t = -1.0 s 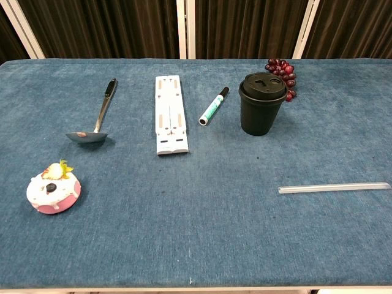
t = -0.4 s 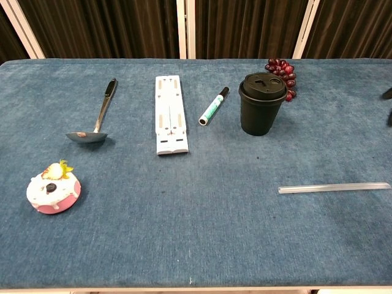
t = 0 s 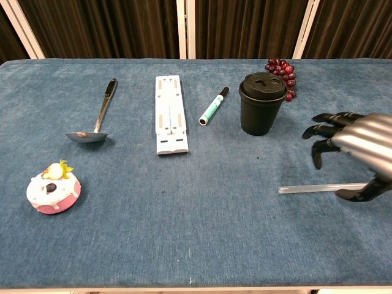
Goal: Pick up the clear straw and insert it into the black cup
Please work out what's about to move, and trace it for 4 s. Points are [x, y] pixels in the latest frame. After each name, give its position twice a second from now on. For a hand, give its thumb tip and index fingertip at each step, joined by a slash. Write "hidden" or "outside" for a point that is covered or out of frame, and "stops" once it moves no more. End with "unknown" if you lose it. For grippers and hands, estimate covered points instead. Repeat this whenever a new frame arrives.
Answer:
clear straw: [335, 187] [335, 187] [336, 184] [331, 105] [303, 16] [266, 17] [265, 23] [268, 34] [282, 39]
right robot hand: [337, 194]/[318, 168] [330, 195]/[320, 183] [326, 192]/[323, 183] [321, 112]/[320, 102] [301, 23]/[304, 13] [263, 21]/[266, 13] [263, 26]/[267, 18] [266, 39]/[268, 29] [280, 44]/[283, 37]

